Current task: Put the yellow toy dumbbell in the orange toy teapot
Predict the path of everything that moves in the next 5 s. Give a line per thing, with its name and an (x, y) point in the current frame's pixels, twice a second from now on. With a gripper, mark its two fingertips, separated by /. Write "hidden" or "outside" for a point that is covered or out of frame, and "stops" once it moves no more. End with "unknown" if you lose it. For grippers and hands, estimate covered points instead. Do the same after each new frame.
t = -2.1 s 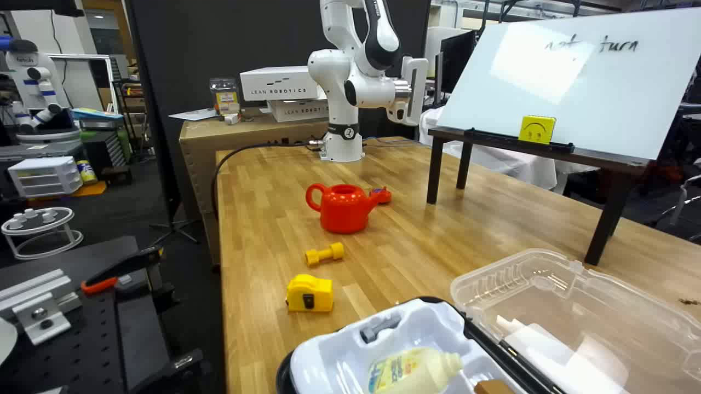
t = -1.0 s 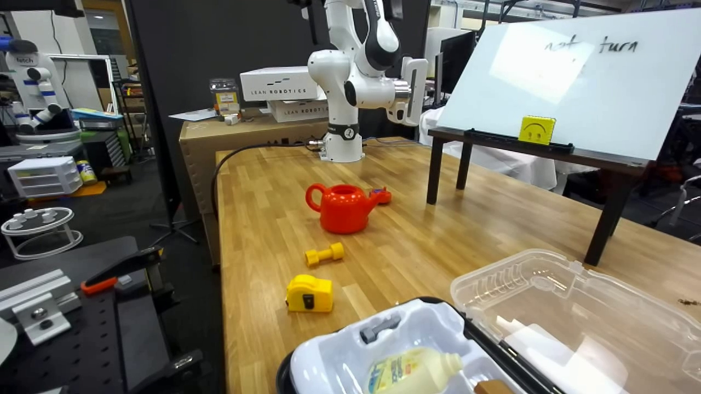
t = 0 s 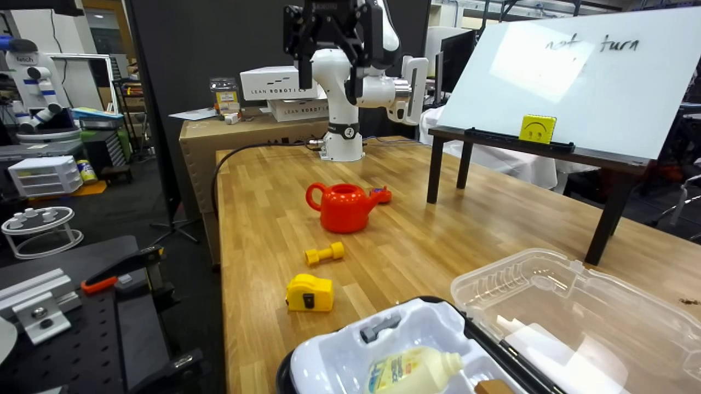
gripper: (357, 99)/(309, 91) (353, 111)/(307, 100) (348, 130)/(304, 116) (332, 190)/(298, 165) (334, 204)/(300, 178) (334, 207)/(302, 181) (341, 241)/(311, 213) (344, 252)/(314, 224) (346, 256)/(315, 229) stops

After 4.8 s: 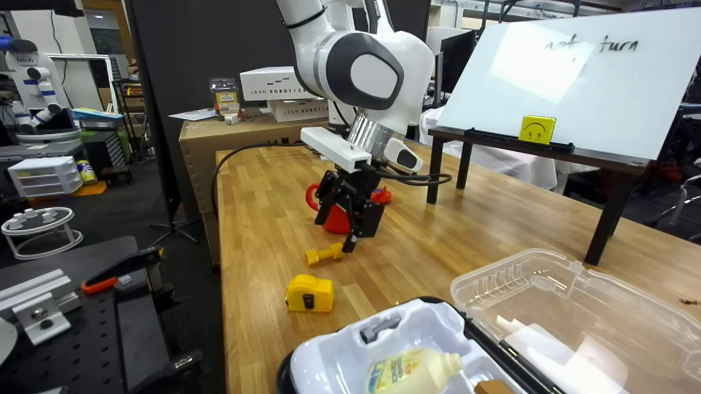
yellow toy dumbbell: (324, 254) (324, 254) (324, 254) (324, 250) (325, 233) (320, 175) (313, 139) (312, 129) (319, 128) (332, 130) (346, 136)
gripper: (346, 251)/(320, 225) (341, 260)/(318, 234) (343, 259)/(323, 237) (335, 256)/(327, 246) (340, 238)/(331, 230) (337, 173)/(326, 166) (328, 125)/(315, 120) (327, 126)/(315, 122) (333, 126)/(321, 120) (346, 130)/(335, 124) (346, 129)/(335, 122)

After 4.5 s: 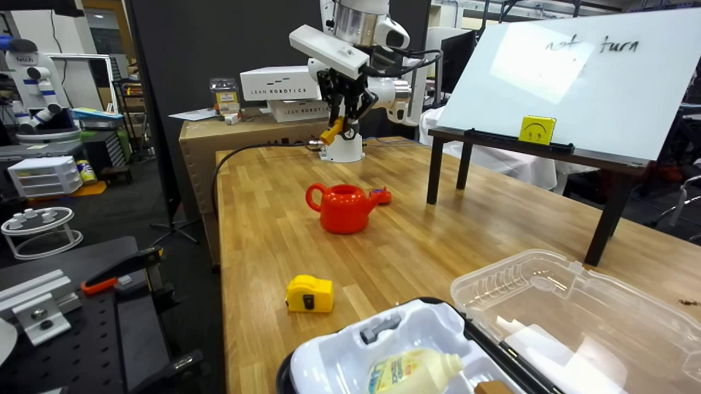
yellow toy dumbbell: (333, 130) (347, 136) (361, 142) (372, 147) (367, 153) (354, 165) (353, 171) (353, 176) (353, 180) (353, 181) hidden
gripper: (346, 130)/(334, 123) (347, 129)/(336, 122) (377, 129)/(366, 124) (384, 144)/(373, 139) (377, 151)/(367, 146) (363, 165)/(354, 159) (364, 169)/(354, 163) (362, 176)/(353, 170) (363, 179)/(354, 172) (367, 180)/(354, 171) (372, 175)/(348, 156)

